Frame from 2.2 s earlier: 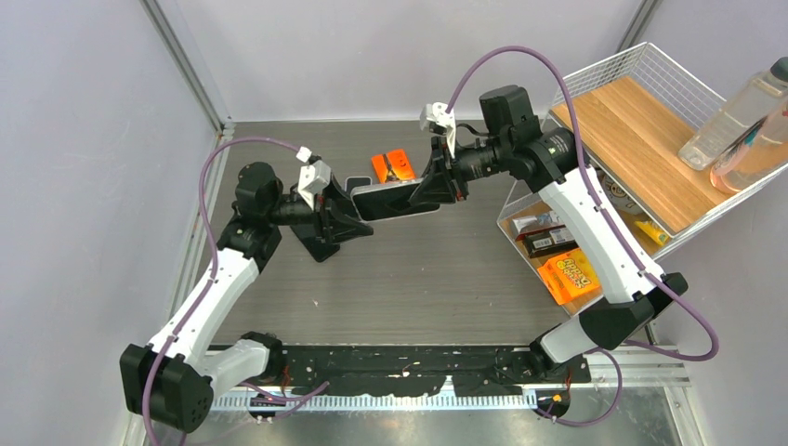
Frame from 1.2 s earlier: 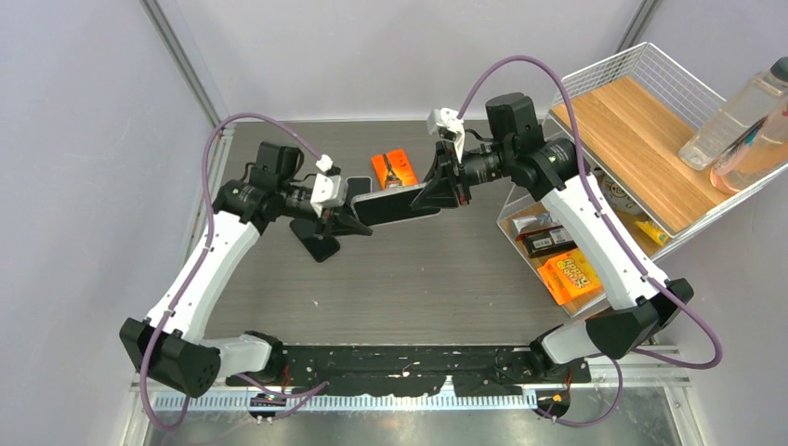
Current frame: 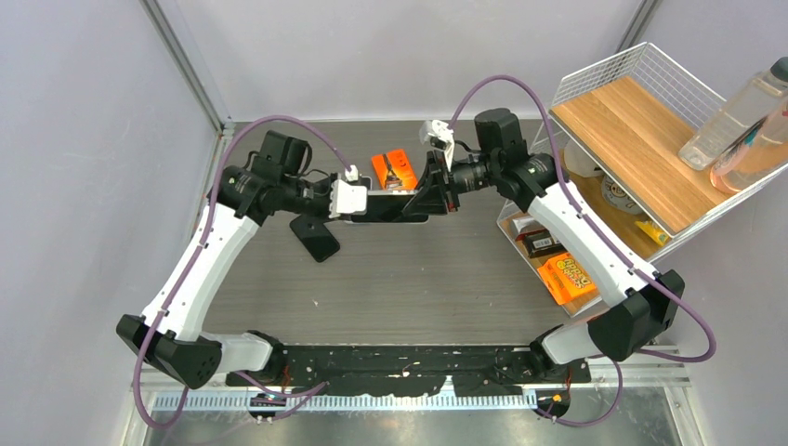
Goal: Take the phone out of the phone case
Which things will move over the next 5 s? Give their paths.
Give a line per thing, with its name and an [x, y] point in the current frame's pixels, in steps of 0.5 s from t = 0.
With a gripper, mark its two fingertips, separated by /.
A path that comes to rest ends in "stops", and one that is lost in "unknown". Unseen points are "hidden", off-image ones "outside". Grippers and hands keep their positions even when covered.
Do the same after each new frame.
black phone: [387, 207] [394, 219] [397, 225] [398, 226] [399, 227] [401, 227] [402, 228] [404, 228] [404, 232] stops
clear phone case with white ring: [387, 207] [394, 219] [397, 225] [398, 226] [399, 227] [401, 227] [402, 228] [404, 227] [404, 231] stops
robot's left gripper: [355, 211]/[355, 216] [352, 203]/[351, 228] [355, 204]/[357, 239] [368, 207]/[369, 220] [371, 210]/[371, 214] [373, 210]/[373, 212] [374, 212]/[373, 213] [377, 213]/[376, 213] [381, 211]/[381, 211] [384, 200]/[384, 200] [360, 194]/[362, 220]
robot's right gripper: [402, 214]/[402, 210] [408, 226]/[408, 222] [413, 232]/[413, 228] [413, 232]/[413, 229] [413, 233]/[413, 229] [413, 234]/[414, 230] [415, 236]/[416, 231] [418, 236]/[418, 231] [422, 238]/[422, 233] [411, 255]/[410, 249] [421, 238]/[421, 233]

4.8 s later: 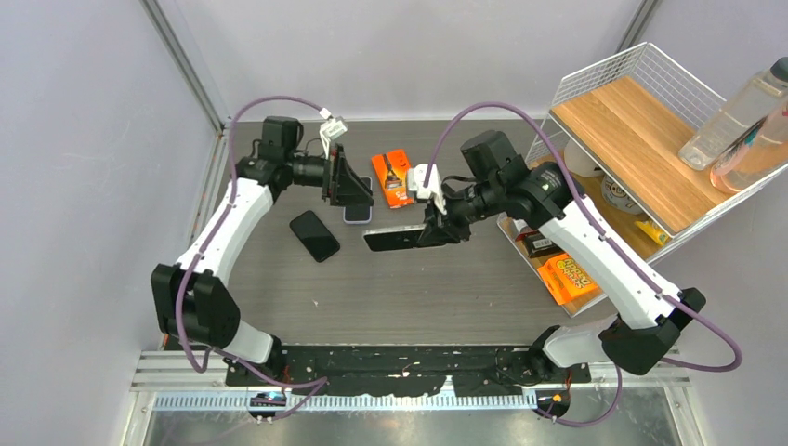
black phone: [404, 238] [402, 233] [400, 228] [397, 230] [398, 229] [389, 227] [379, 227] [378, 233] [380, 240] [360, 208] [364, 203]
clear phone case with white ring: [404, 237] [402, 231] [400, 226] [397, 228] [398, 227] [389, 226] [379, 226] [378, 231] [380, 238] [360, 207] [364, 202]
robot's left gripper: [372, 194]/[374, 200] [368, 221]/[366, 255] [383, 234]/[385, 248] [384, 249]/[385, 252] [388, 245]/[389, 248] [379, 247]/[380, 251] [366, 241]/[367, 246] [361, 242]/[361, 248] [363, 248]/[363, 252] [348, 230]/[349, 233] [359, 229]/[359, 233]
robot's right gripper: [419, 241]/[419, 236] [417, 234]/[417, 229] [412, 230]/[412, 225] [413, 216]/[415, 193] [410, 214]/[409, 205] [402, 216]/[401, 213] [396, 214]/[393, 211] [394, 219]/[392, 218] [394, 203]/[392, 201] [411, 206]/[418, 171] [401, 234]/[403, 195]

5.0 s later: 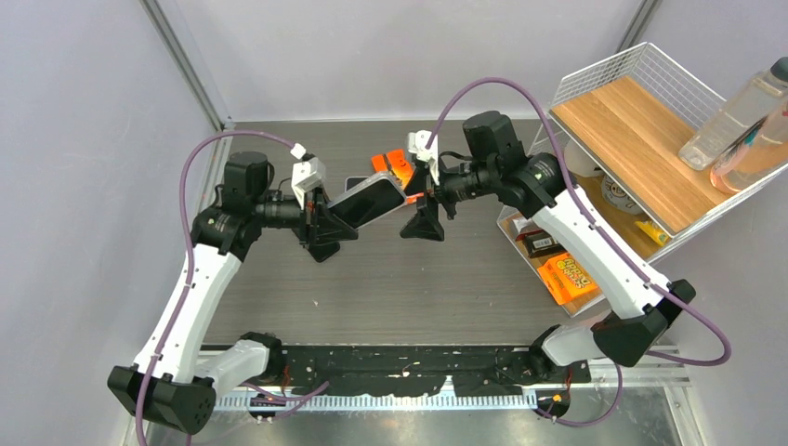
black phone: [364, 202] [364, 209] [363, 212] [372, 232] [383, 256] [388, 270] [387, 268] [376, 249] [372, 240] stops
clear phone case with white ring: [364, 201] [364, 208] [363, 210] [372, 230] [383, 254] [388, 267] [387, 263] [376, 246] [372, 237] stops
robot's left gripper: [358, 229]/[359, 233] [359, 236]/[359, 240] [359, 237]/[359, 241] [368, 256]/[367, 260] [378, 275]/[377, 279] [383, 283]/[381, 288] [381, 281]/[380, 285] [363, 259]/[362, 263] [364, 253]/[364, 258] stops
robot's right gripper: [402, 233]/[403, 194] [397, 233]/[398, 197] [395, 224]/[394, 220] [406, 245]/[404, 240] [422, 270]/[419, 264] [429, 270]/[425, 264] [429, 263]/[426, 255] [431, 235]/[429, 208] [418, 247]/[413, 222] stops

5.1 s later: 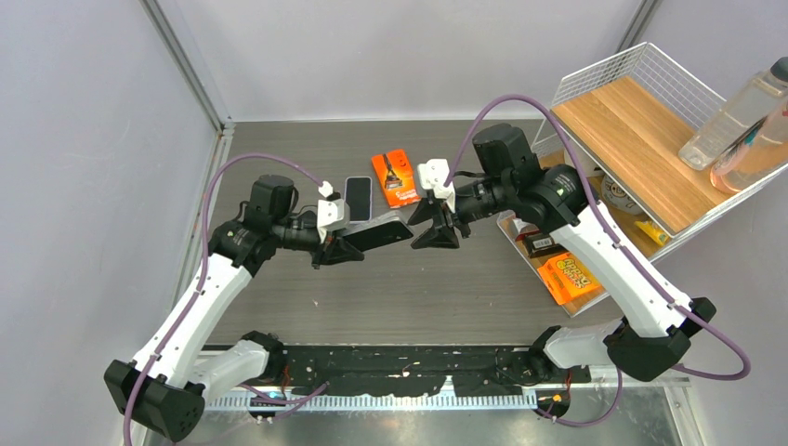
black phone: [372, 235] [370, 235] [369, 236] [378, 242] [384, 246] [384, 246] [386, 246] [386, 248] [382, 251] [384, 258] [407, 286]
clear phone case with white ring: [372, 232] [370, 232] [369, 231] [377, 237] [383, 241] [383, 241] [385, 241] [371, 239] [327, 239] [287, 255] [274, 268]
robot's left gripper: [365, 251]/[365, 255] [365, 253]/[365, 257] [364, 255]/[364, 259] [365, 251]/[366, 255] [369, 214]/[375, 244] [376, 204]/[386, 222] [382, 208]/[391, 226] [392, 218]/[397, 228] [375, 220]/[376, 221] [287, 230]/[289, 230] [279, 249]/[282, 248]
robot's right gripper: [412, 245]/[408, 223] [409, 243]/[406, 222] [404, 240]/[401, 222] [392, 233]/[391, 228] [401, 242]/[400, 239] [401, 241]/[400, 238] [401, 242]/[401, 239] [403, 242]/[403, 239] [403, 244]/[402, 241] [388, 251]/[388, 249] [414, 274]/[414, 272]

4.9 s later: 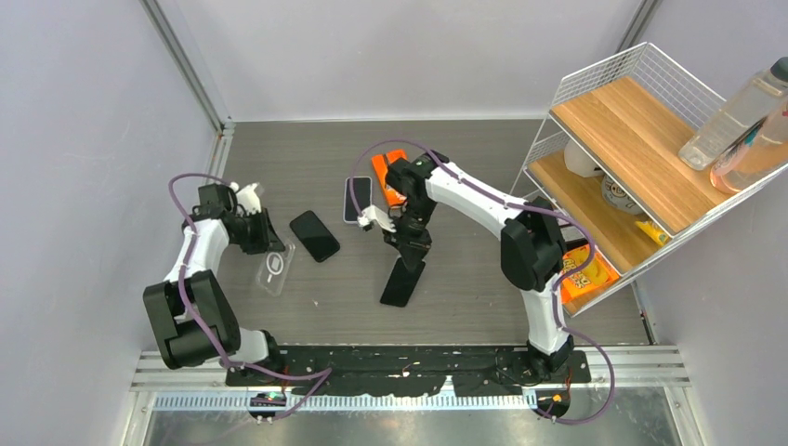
black phone: [403, 281] [418, 299] [414, 292] [408, 281] stops
phone in lavender case: [357, 200] [357, 200] [357, 200] [357, 200] [357, 200] [357, 200] [357, 200] [357, 200] [358, 200] [358, 223] [358, 246]
robot's left gripper: [280, 248]/[283, 247] [273, 256]/[283, 253] [266, 260]/[281, 254] [251, 255]/[281, 245] [275, 210]/[307, 209] [329, 201]/[361, 200] [339, 208]/[370, 207] [345, 218]/[376, 217] [348, 215]/[373, 215] [346, 235]/[372, 237] [347, 246]/[377, 252]
robot's right gripper: [410, 269]/[409, 267] [425, 282]/[424, 281] [419, 275]/[420, 269] [402, 256]/[410, 234] [391, 216]/[410, 191] [411, 207]/[435, 186] [418, 198]/[444, 179] [417, 205]/[442, 187] stops

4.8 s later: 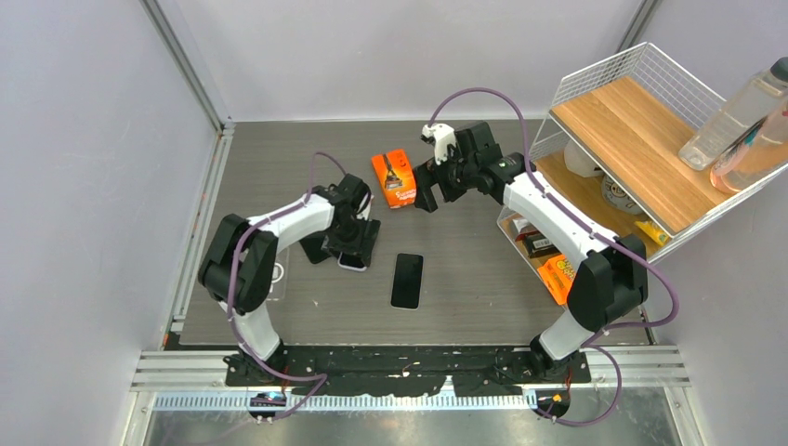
phone in lavender case: [357, 245] [359, 246] [360, 248] [358, 252] [359, 254] [368, 248] [376, 242] [392, 232] [397, 228] [399, 230] [401, 235]
robot's left gripper: [342, 257]/[368, 262] [347, 245]/[378, 252] [351, 246]/[373, 253] [348, 249]/[370, 260] [347, 251]/[367, 264] [358, 240]/[376, 258] [363, 238]/[371, 247] [350, 215]/[368, 242] [377, 228]/[381, 255] [391, 246]/[390, 248] [391, 253]/[391, 257]
robot's right gripper: [417, 204]/[442, 187] [417, 206]/[442, 188] [416, 206]/[441, 189] [426, 199]/[451, 185] [406, 218]/[426, 211] [381, 232]/[391, 229] [381, 237]/[382, 236] [401, 227]/[402, 224] [407, 225]/[407, 221] [408, 224]/[407, 220] [402, 221]/[400, 208]

